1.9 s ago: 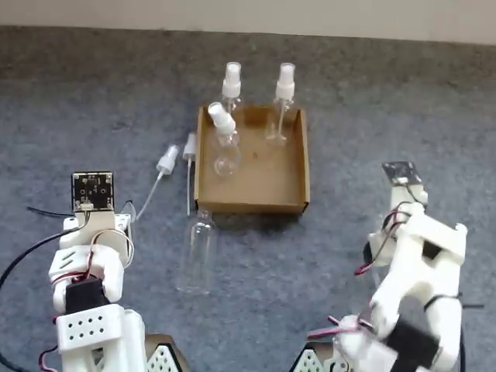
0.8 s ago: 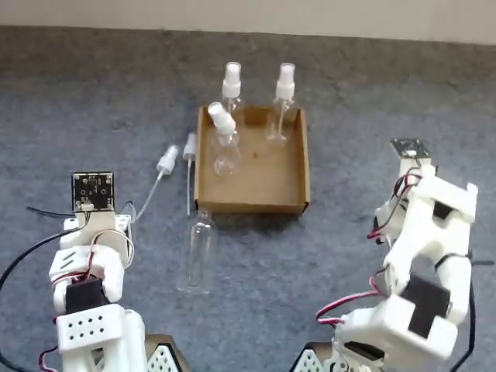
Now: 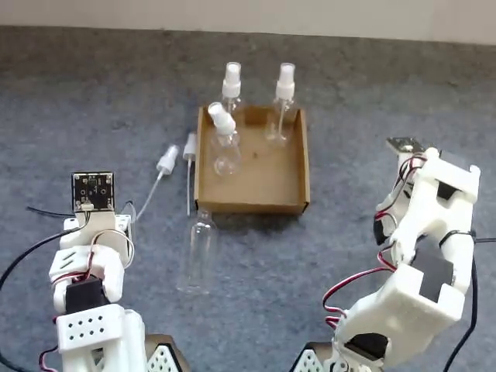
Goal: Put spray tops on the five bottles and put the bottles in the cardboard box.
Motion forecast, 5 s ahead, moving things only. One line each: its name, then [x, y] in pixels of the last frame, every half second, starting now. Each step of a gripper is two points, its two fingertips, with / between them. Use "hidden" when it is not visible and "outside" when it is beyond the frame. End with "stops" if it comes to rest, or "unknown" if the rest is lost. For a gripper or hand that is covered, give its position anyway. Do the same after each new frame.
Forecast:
clear plastic bottle: hidden hidden hidden [385, 236] hidden hidden [296, 239] [282, 220] [269, 211] [265, 217] [265, 222]
white spray top with tube: [157, 180] [157, 180] [157, 180] [157, 180] [156, 180] [154, 179] [153, 178] [115, 148] [153, 124] [252, 119] [304, 123]
left gripper: [105, 231]/[116, 231] [105, 231]/[116, 231] [103, 226]/[118, 226] [100, 195]/[132, 199] [132, 151]/[162, 165] [141, 152]/[165, 163] [149, 152]/[168, 161] [116, 120]/[136, 124] [158, 83]/[187, 91] [266, 64]/[301, 79] [323, 65]/[355, 81]
right gripper: [380, 242]/[408, 248] [377, 249]/[406, 255] [374, 250]/[404, 255] [360, 229]/[392, 226] [326, 235]/[360, 222] [303, 234]/[339, 220] [280, 234]/[317, 218] [259, 219]/[297, 203] [246, 206]/[284, 189] [241, 206]/[277, 188] [242, 212]/[277, 193]

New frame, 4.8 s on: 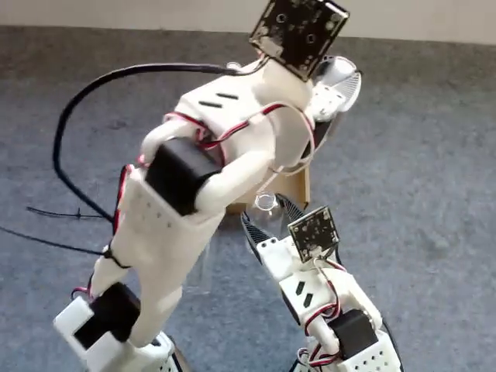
clear plastic bottle: [265, 222] [265, 222] [265, 222] [265, 222] [265, 222] [265, 222] [265, 222] [265, 222] [265, 222] [270, 206] [276, 187]
white spray top with tube: [306, 118] [300, 130] [301, 134] [301, 139] [294, 148] [275, 166] [263, 186] [262, 196] [264, 197] [270, 181] [278, 161]
left gripper: [327, 57]/[360, 73] [316, 77]/[348, 92] [317, 84]/[347, 98] [318, 91]/[347, 104] [309, 104]/[336, 117] [284, 128]/[308, 141] [261, 155]/[287, 169] [247, 161]/[275, 175] [239, 149]/[268, 165] [205, 154]/[233, 165] [164, 162]/[190, 167]
right gripper: [242, 212]/[277, 193] [242, 212]/[277, 193] [242, 212]/[277, 193] [242, 212]/[277, 193] [242, 212]/[277, 193] [242, 212]/[277, 193] [242, 212]/[277, 193] [242, 212]/[277, 193] [242, 213]/[277, 193] [246, 196]/[284, 178] [252, 174]/[292, 159]

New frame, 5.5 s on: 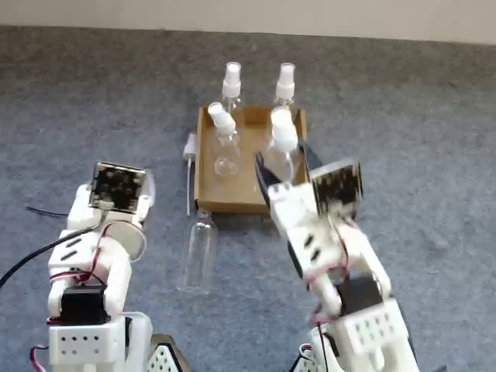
clear plastic bottle: [282, 168] [282, 164] [282, 160] [282, 157] [285, 150] [285, 148] [285, 143] [284, 143] [286, 147] [289, 147] [291, 146]
white spray top with tube: [286, 141] [286, 139] [286, 137] [286, 134] [289, 126] [289, 125] [288, 120] [288, 120] [290, 125] [293, 124] [295, 124]
left gripper: [124, 170]/[148, 170] [117, 185]/[139, 184] [111, 200]/[130, 199] stops
right gripper: [257, 152]/[301, 139] [261, 148]/[300, 138] [264, 144]/[299, 137] [265, 141]/[298, 134] [267, 133]/[301, 126] [267, 131]/[301, 124] [267, 126]/[301, 119] [267, 127]/[301, 120] [270, 132]/[303, 125] [273, 130]/[309, 123] [274, 130]/[316, 123]

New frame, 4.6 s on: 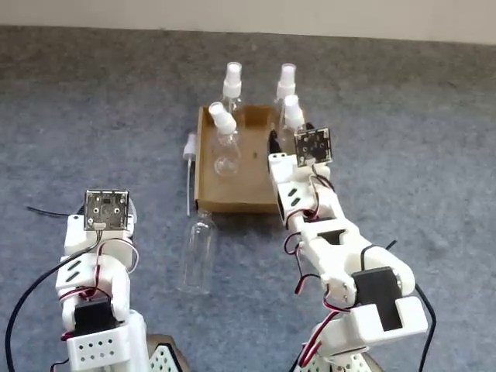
clear plastic bottle: [198, 253] [198, 253] [198, 253] [198, 253] [198, 253] [198, 253] [198, 253] hidden [244, 269] [351, 227] [387, 223]
left gripper: [111, 200]/[130, 199] [111, 200]/[130, 199] [111, 200]/[130, 199] [111, 200]/[130, 199] [104, 201]/[124, 200] [91, 202]/[112, 201] [90, 202]/[111, 201] [90, 202]/[111, 201] [94, 203]/[114, 202] [103, 199]/[125, 199] [108, 181]/[134, 182]
right gripper: [274, 129]/[309, 122] [274, 130]/[317, 123] [273, 126]/[323, 117] [269, 110]/[328, 99] [241, 149]/[295, 135] [184, 251]/[224, 234] [181, 260]/[216, 245] [183, 283]/[210, 268] [229, 276]/[252, 257] [336, 233]/[366, 223] [374, 228]/[403, 225]

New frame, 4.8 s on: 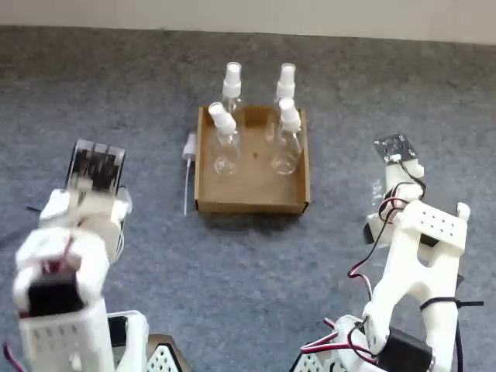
white spray top with tube: [188, 165] [188, 165] [188, 165] [188, 165] [184, 165] [181, 164] [181, 166] [175, 172] [164, 180] [151, 191] [146, 212]
left gripper: [101, 187]/[126, 188] [123, 169]/[150, 171] [145, 151]/[174, 154] [159, 142]/[188, 145] [153, 142]/[181, 145] [151, 141]/[179, 144] [162, 138]/[190, 144] [164, 149]/[188, 153] [160, 155]/[179, 160] [148, 165]/[166, 169] [141, 185]/[158, 188]
right gripper: [374, 228]/[403, 225] [374, 228]/[404, 225] [375, 229]/[404, 226] [375, 229]/[405, 226] [375, 229]/[405, 226] [375, 229]/[405, 226] [375, 230]/[404, 227] [373, 234]/[402, 228] [372, 235]/[402, 229] [373, 235]/[401, 226] [365, 224]/[394, 214]

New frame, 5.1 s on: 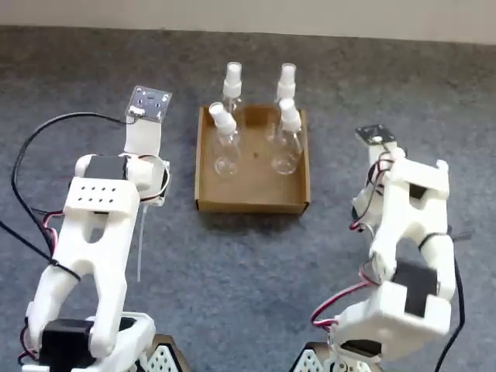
clear plastic bottle: [381, 219] [341, 207] [302, 195] [256, 191] [243, 219] [248, 217] [266, 213] [269, 212] [274, 206] [283, 198] [292, 189]
white spray top with tube: [145, 217] [126, 184] [107, 151] [90, 121] [172, 93] [241, 109] [256, 156] [261, 178] [269, 179] [279, 170] [289, 161]
left gripper: [139, 189]/[157, 192] [117, 157]/[142, 158] [95, 124]/[126, 124] [73, 88]/[110, 91] [153, 51]/[194, 59] [236, 65]/[267, 76] [250, 123]/[278, 132] [253, 139]/[285, 158] [236, 143]/[271, 165] [207, 146]/[241, 164] [178, 149]/[212, 163]
right gripper: [363, 222]/[392, 212] [322, 213]/[354, 198] [281, 204]/[316, 184] [234, 202]/[271, 177] [218, 222]/[253, 195] [223, 218]/[258, 192] [241, 217]/[277, 188] [245, 217]/[281, 187] [250, 208]/[288, 182] [259, 194]/[300, 175] [268, 179]/[313, 167]

